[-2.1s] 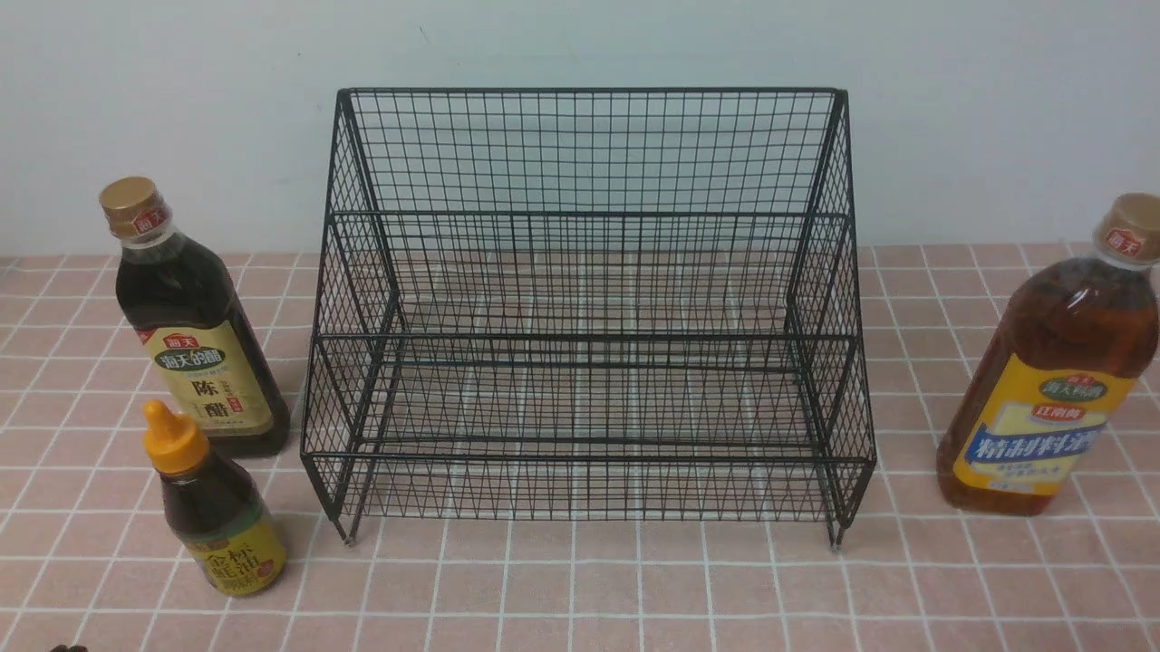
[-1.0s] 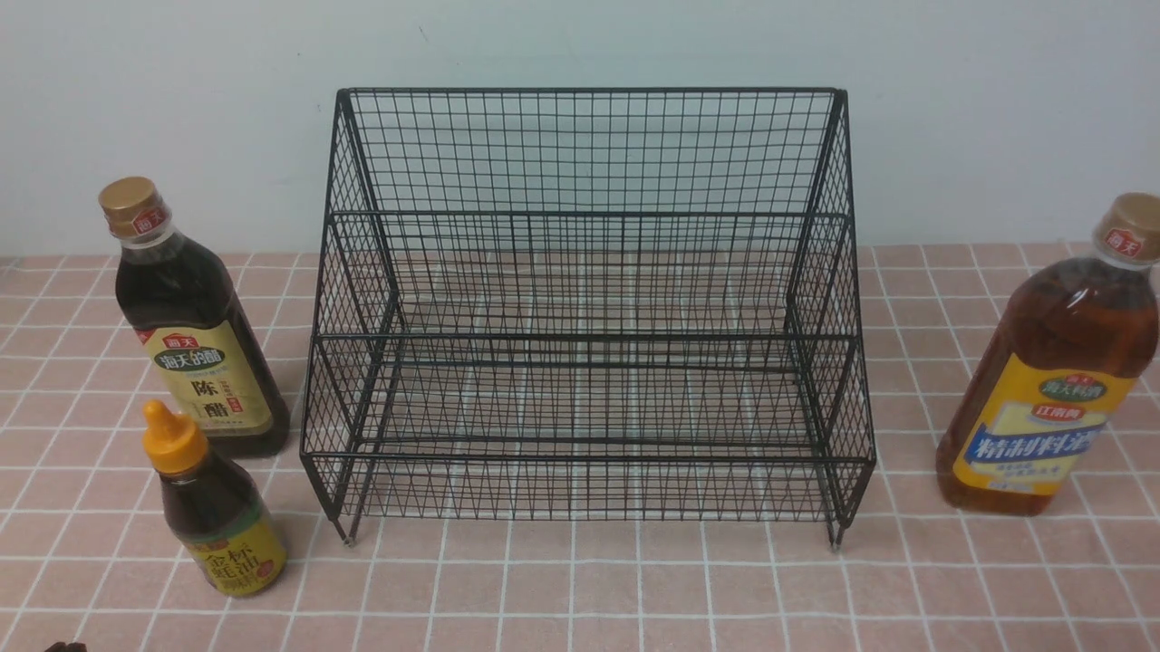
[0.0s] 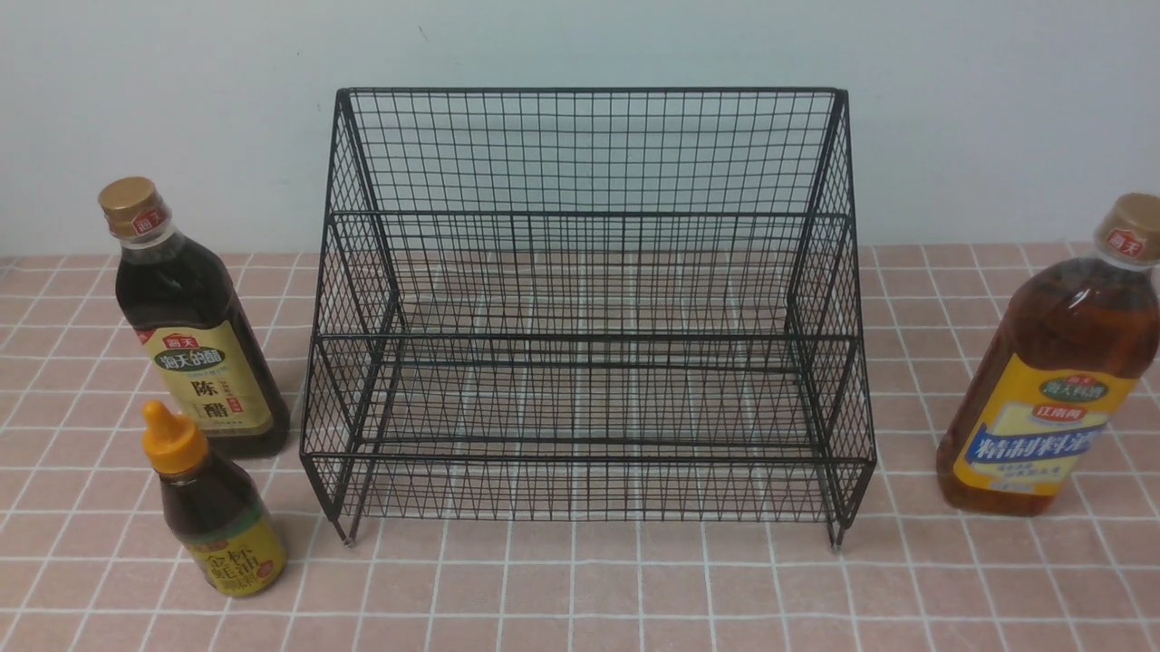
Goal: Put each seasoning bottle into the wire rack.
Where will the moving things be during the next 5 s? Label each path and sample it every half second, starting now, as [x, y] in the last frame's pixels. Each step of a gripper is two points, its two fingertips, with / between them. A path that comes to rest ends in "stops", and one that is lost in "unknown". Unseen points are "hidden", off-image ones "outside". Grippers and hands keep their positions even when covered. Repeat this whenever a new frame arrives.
dark vinegar bottle: [196, 326] [196, 326] [196, 326] [196, 326] [191, 328] [183, 331] [154, 183] [232, 156] [323, 158] [380, 162] [387, 174]
robot's left gripper: outside [64, 260]/[80, 258] [45, 224]/[152, 209] [79, 199]/[179, 175] [113, 222]/[190, 208] [110, 219]/[159, 210] outside outside outside outside outside

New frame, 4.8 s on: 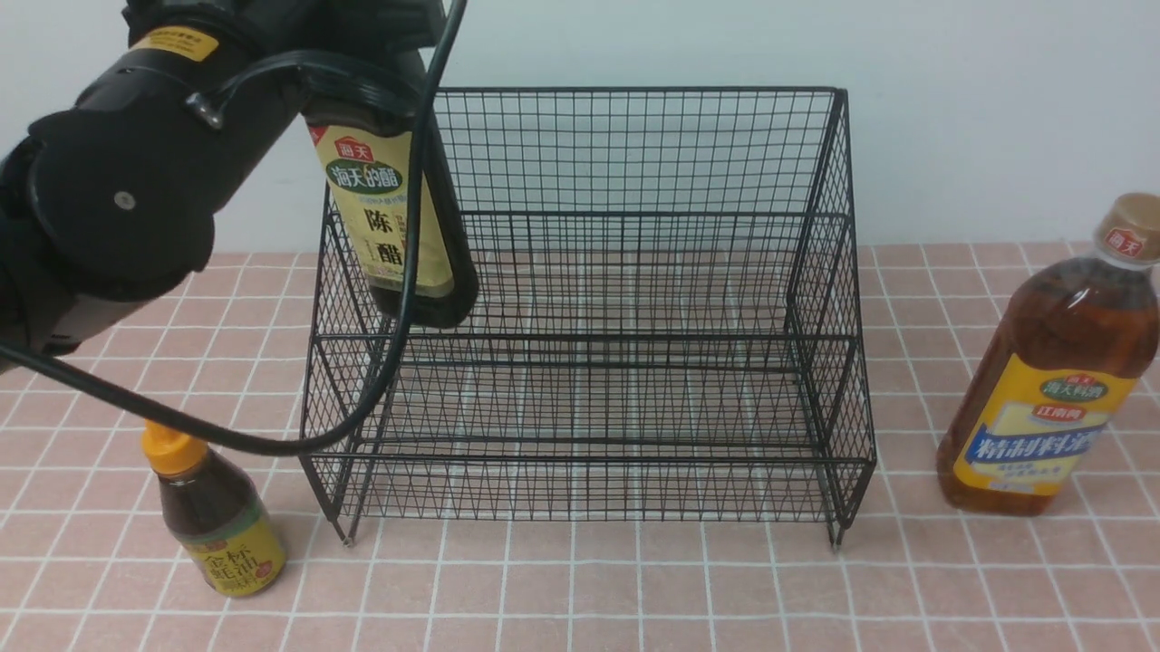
dark vinegar bottle: [384, 167] [402, 202] [439, 265] [449, 275] [456, 275] [475, 279] stops
large amber cooking wine bottle: [1058, 366] [1058, 366] [1058, 366] [1058, 366] [1058, 366] [1058, 366] [1058, 366] [1058, 366] [1058, 366] [1060, 366] [1088, 372]
robot's left gripper: outside [336, 14]/[388, 10] [413, 120]/[459, 119] [422, 133]/[467, 134] [387, 117]/[459, 119] outside [177, 49]/[177, 49] [115, 232]/[115, 232] [115, 232]/[115, 232] [76, 237]/[76, 237] [68, 238]/[68, 238]
robot's right gripper: outside outside outside outside outside outside outside outside [1093, 245]/outside [1036, 249]/[1139, 246] [1096, 230]/[1156, 228]

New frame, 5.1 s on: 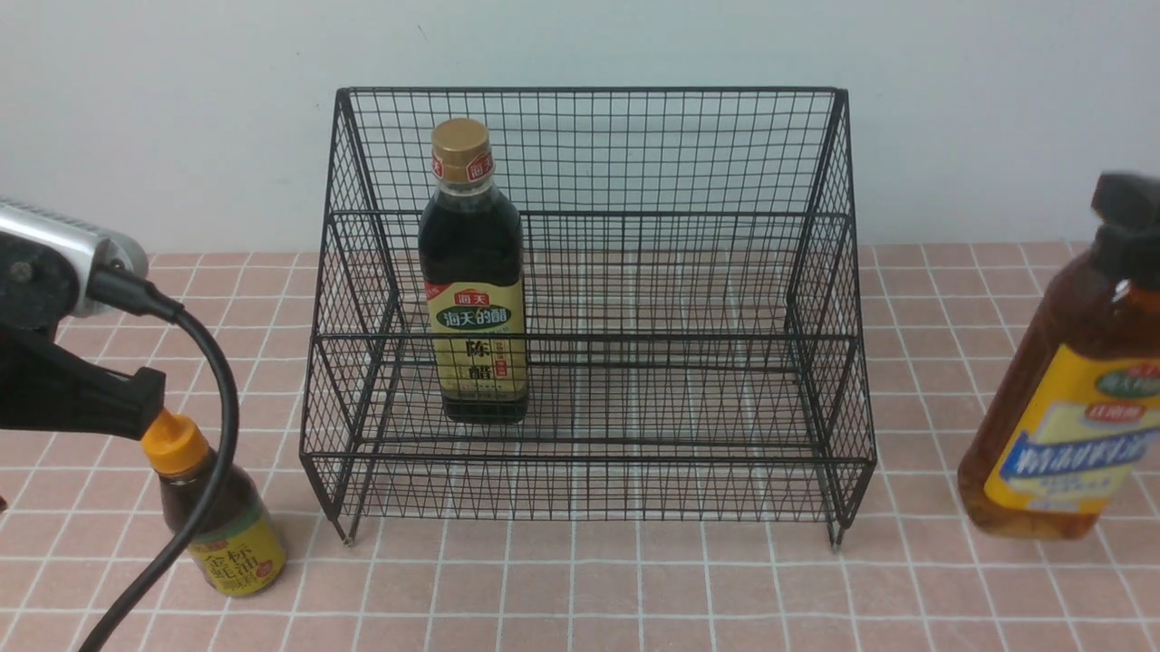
large amber cooking wine bottle: [1095, 373] [1051, 123] [897, 128] [775, 134] [777, 164] [765, 220] [741, 263] [709, 269] [696, 272] stops
robot's left gripper: [68, 238]/[68, 238] [68, 238]/[68, 238] [69, 238]/[69, 238] [69, 238]/[69, 238] [67, 239]/[67, 239] [67, 239]/[67, 239] [67, 239]/[67, 239] [96, 236]/[96, 236] stops
robot's right gripper: [1110, 182]/outside outside outside outside outside [720, 64]/[766, 47] [712, 140]/[756, 126] [694, 152]/[742, 138] [751, 20]/outside outside outside

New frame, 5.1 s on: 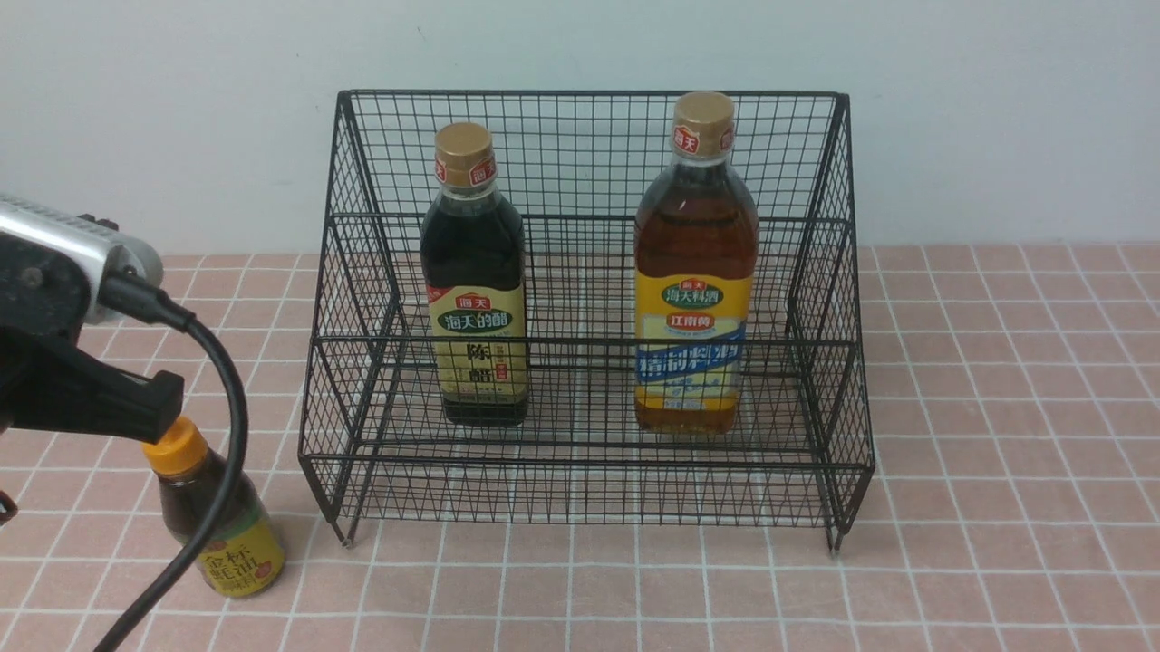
small orange-capped sauce bottle: [214, 507] [214, 507] [214, 507] [214, 507] [214, 507] [214, 507] [214, 507] [214, 507] [214, 507] [214, 507] [194, 488]
robot's left gripper: [95, 236]/[95, 236] [108, 235]/[108, 235] [119, 235]/[119, 235] [317, 274]/[317, 274] [313, 445]/[313, 445] [20, 456]/[20, 456] [86, 412]/[86, 412] [85, 354]/[85, 354] [67, 422]/[78, 422] [90, 413]/[185, 409] [140, 407]/[229, 404]

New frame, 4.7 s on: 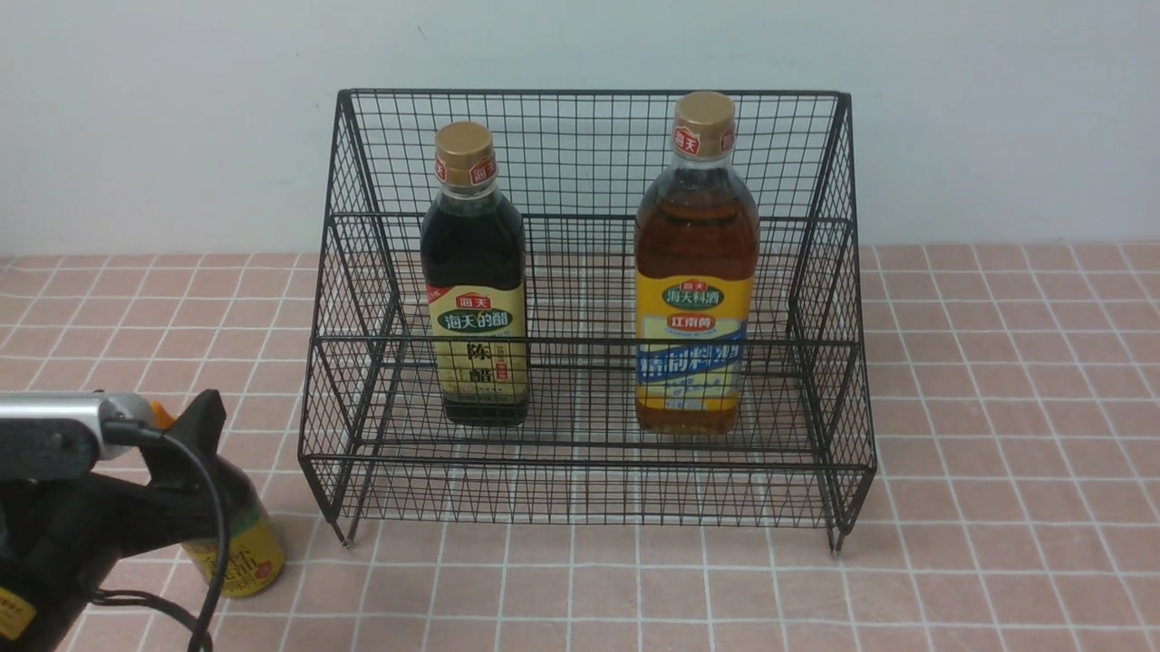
small orange-capped sauce bottle: [214, 507] [176, 471] [139, 435] [168, 383] [305, 322] [367, 356] [388, 392] [397, 405] stops
robot's left gripper: [115, 406]/[208, 404] [157, 404]/[214, 402] [122, 375]/[168, 375] [55, 217]/[109, 219] [275, 173]/[320, 178] [358, 222]/[399, 230] [376, 291]/[414, 297] [373, 299]/[412, 303] [325, 271]/[398, 285] [168, 251]/[171, 252] outside

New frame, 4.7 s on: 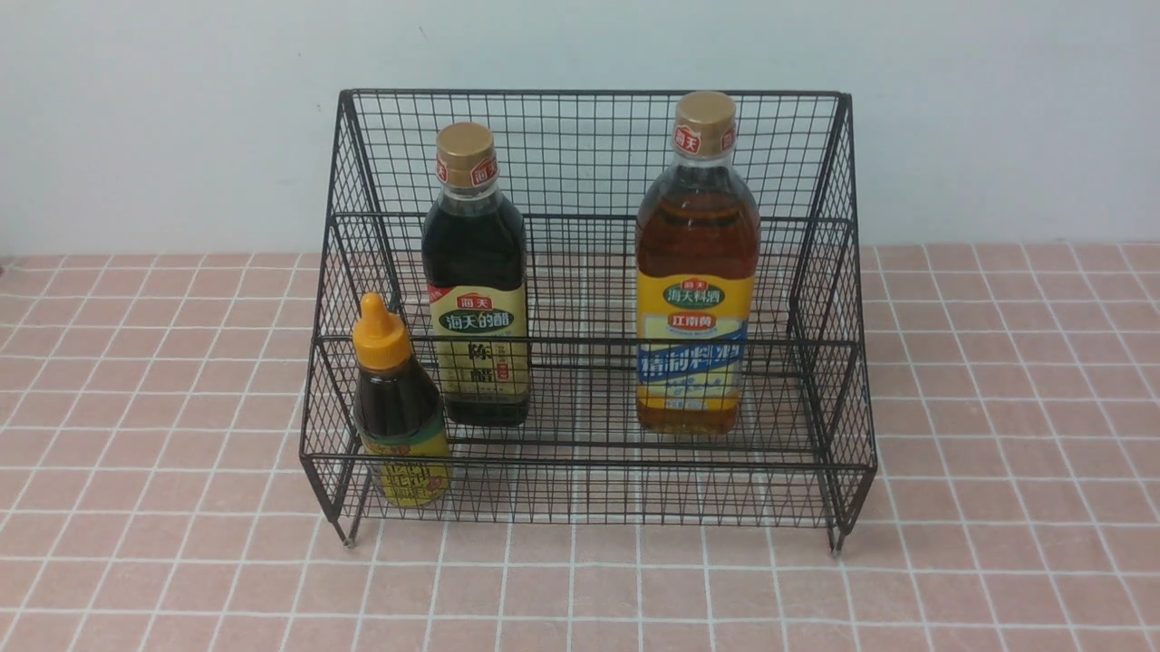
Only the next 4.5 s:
robot's left gripper: outside outside [54, 624]/[54, 624] outside stops

